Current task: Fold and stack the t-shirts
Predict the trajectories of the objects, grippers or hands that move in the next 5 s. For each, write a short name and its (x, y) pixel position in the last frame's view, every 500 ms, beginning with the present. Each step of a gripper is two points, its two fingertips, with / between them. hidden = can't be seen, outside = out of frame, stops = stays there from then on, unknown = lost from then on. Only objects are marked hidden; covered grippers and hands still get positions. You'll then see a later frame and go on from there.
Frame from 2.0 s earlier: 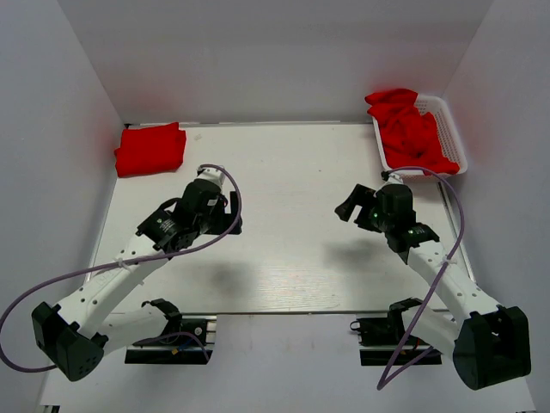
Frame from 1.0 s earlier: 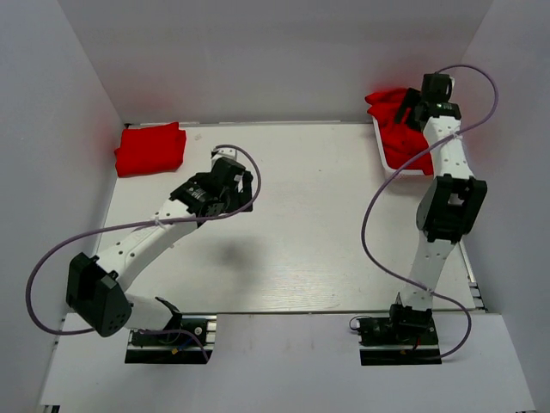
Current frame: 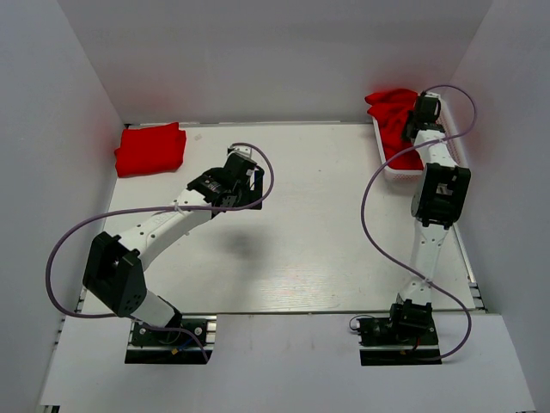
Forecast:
red t-shirt: (404, 120) (417, 115) (465, 105) (452, 87) (357, 100) (301, 178) (300, 200) stops
robot's left gripper: (226, 198)/(256, 200) (226, 195)/(256, 197) (225, 196)/(255, 198) (222, 193)/(252, 193) (210, 200)/(242, 198) (197, 211)/(229, 205) (207, 217)/(239, 215) (224, 217)/(254, 216) (241, 218)/(266, 217) (267, 213)/(270, 213) (266, 202)/(266, 202)
robot's right gripper: (411, 134)/(411, 134) (461, 84)/(461, 84) (517, 37)/(517, 37) outside (378, 25)/(378, 25) (310, 171)/(322, 171) (321, 171)/(343, 168) (346, 191)/(372, 194) (342, 199)/(368, 205) (334, 207)/(351, 211) (337, 205)/(337, 205)

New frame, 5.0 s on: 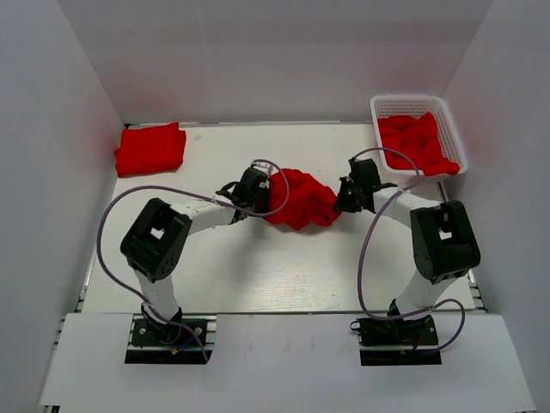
red t-shirt: (300, 200) (300, 173) (297, 163) (291, 165) (301, 102) (272, 209) (261, 224) (263, 224) (265, 224) (293, 230) (308, 232)
robot's left gripper: (268, 208)/(268, 208) (241, 140)/(241, 140) (158, 91)/(158, 91) (212, 50)/(212, 50) (203, 70)/(203, 70) (184, 208)/(213, 205) (184, 195)/(215, 185) (206, 232)/(233, 224) (209, 245)/(236, 238) (247, 196)/(272, 196) (227, 188)/(255, 187)
robot's right gripper: (336, 206)/(336, 206) (368, 148)/(368, 148) (437, 103)/(437, 103) (398, 77)/(398, 77) (396, 77)/(396, 77) (325, 264)/(339, 266) (318, 209)/(340, 208) (302, 178)/(324, 178) (312, 208)/(335, 211) (326, 263)/(348, 269) (307, 191)/(331, 194)

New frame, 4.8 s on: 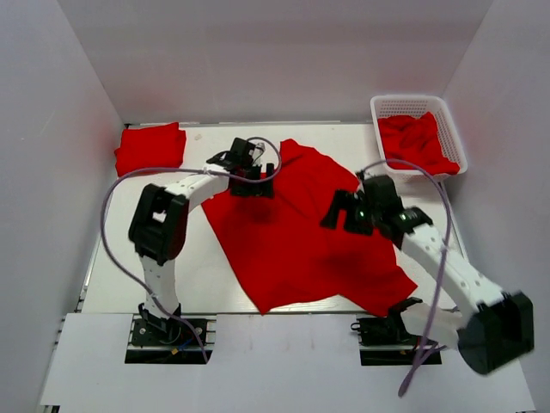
red t-shirt: (308, 232) (308, 232) (309, 241) (314, 246) (319, 248) stops
robot's left gripper: (248, 195)/(273, 196) (198, 199)/(226, 191) (178, 202)/(205, 190) (182, 204)/(206, 192) (207, 174)/(231, 165) (224, 177)/(245, 174) (236, 186)/(236, 186) (227, 194)/(227, 194) (223, 195)/(223, 195) stops
robot's right gripper: (321, 223)/(344, 227) (300, 183)/(324, 185) (319, 226)/(342, 231) (346, 255)/(373, 264) (340, 200)/(366, 209) (340, 202)/(366, 211) (336, 186)/(361, 196) (340, 181)/(362, 191) (339, 175)/(360, 185) (335, 182)/(355, 191) (335, 183)/(347, 189)

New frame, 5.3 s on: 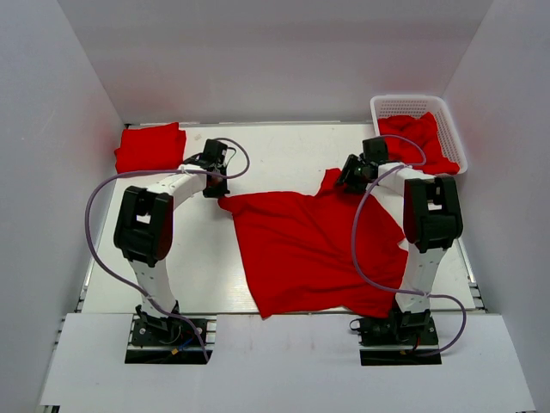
red t-shirt: (319, 250) (319, 249) (315, 247) (307, 237) (307, 239) (307, 239) (307, 239) (306, 233) (303, 199) (291, 118) (293, 149)
robot's left gripper: (220, 196)/(220, 196) (219, 193)/(219, 193) (210, 177)/(210, 177) (204, 165)/(204, 165) (206, 184)/(206, 184) (207, 191)/(207, 191) (208, 189)/(208, 189) (207, 185)/(207, 185) (190, 140)/(190, 140) (108, 77)/(108, 77) (48, 85)/(48, 85)
robot's right gripper: (335, 184)/(345, 190) (339, 186)/(339, 186) (354, 142)/(354, 142) (351, 144)/(351, 144) (323, 153)/(329, 154) (310, 156)/(331, 157) (312, 159)/(321, 160) (317, 158)/(317, 158) (367, 92)/(367, 92) (463, 44)/(463, 44) outside

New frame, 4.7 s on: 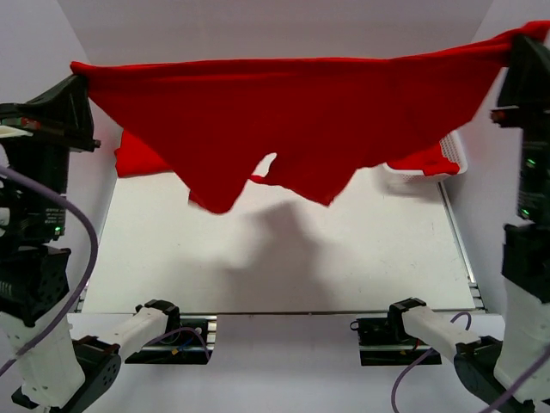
red t-shirt: (292, 114) (294, 169) (296, 203) (297, 226) (297, 225) (297, 225) (297, 223) (285, 208) (282, 206) stops
robot's left gripper: (78, 70)/(78, 70) (27, 93)/(27, 93) (183, 120)/(183, 120) (188, 147)/(212, 143) (199, 155)/(225, 152) (212, 176)/(237, 173) (211, 173)/(236, 169) (185, 171)/(208, 162) (191, 165)/(216, 160) (170, 203)/(197, 190) (167, 254)/(190, 235)
robot's right gripper: (525, 27)/(525, 27) outside (383, 81)/(383, 81) (320, 120)/(344, 116) (323, 137)/(348, 135) (329, 181)/(352, 183) (326, 179)/(349, 182) (310, 162)/(331, 164) (312, 152)/(335, 152) (330, 203)/(357, 202) (340, 256)/(367, 257)

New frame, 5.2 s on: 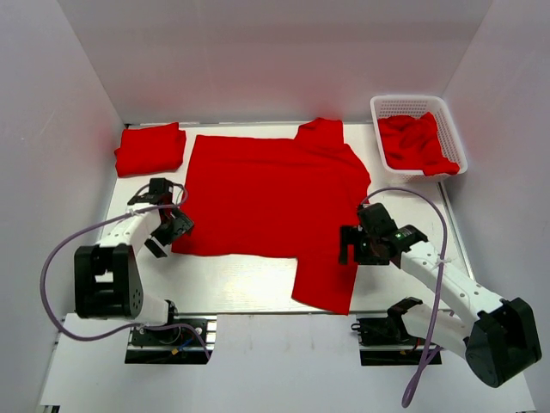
red t-shirt: (281, 206) (281, 206) (281, 206) (281, 206) (281, 206) (283, 206) (283, 206) (279, 194) (277, 186) (277, 180) (277, 178)
robot's left gripper: (165, 254)/(187, 235) (168, 254)/(178, 243) (176, 244)/(176, 244) (176, 245)/(176, 245) (177, 244)/(177, 244) (180, 249)/(180, 249) (179, 255)/(179, 255) (178, 225)/(178, 225) (178, 211)/(178, 211) (177, 195)/(177, 195) (181, 189)/(181, 189)
robot's right gripper: (340, 260)/(367, 260) (340, 262)/(367, 263) (339, 271)/(366, 272) (331, 295)/(358, 294) (326, 299)/(349, 300) (342, 297)/(342, 297) (341, 290)/(341, 290) (348, 239)/(348, 239) (355, 194)/(355, 194) (359, 174)/(359, 174) (362, 174)/(362, 174)

